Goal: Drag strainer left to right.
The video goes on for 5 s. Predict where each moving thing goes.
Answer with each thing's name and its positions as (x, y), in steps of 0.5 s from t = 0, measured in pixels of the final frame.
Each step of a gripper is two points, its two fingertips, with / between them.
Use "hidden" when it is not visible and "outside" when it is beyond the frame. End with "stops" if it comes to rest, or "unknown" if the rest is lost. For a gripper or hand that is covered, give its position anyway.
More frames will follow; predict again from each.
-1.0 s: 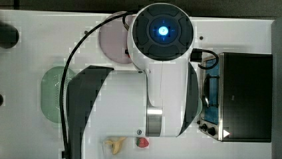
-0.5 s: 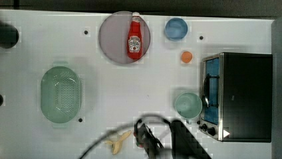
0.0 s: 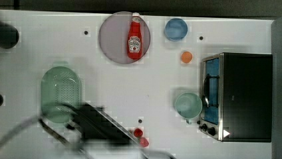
green oval strainer: (61, 94) (61, 94) (61, 94) (61, 95) (63, 95) (70, 94) (80, 95) (94, 95) (114, 91) (126, 91) (144, 93)
gripper: (127, 136)/(99, 112) (76, 124)/(60, 106) (61, 115)/(54, 96) (71, 110)/(68, 91) (78, 110)/(77, 93) (87, 107)/(86, 90) (95, 108)/(94, 90) (109, 108)/(109, 91) (125, 105)/(127, 87) (137, 105)/(138, 88) (154, 108)/(155, 91)

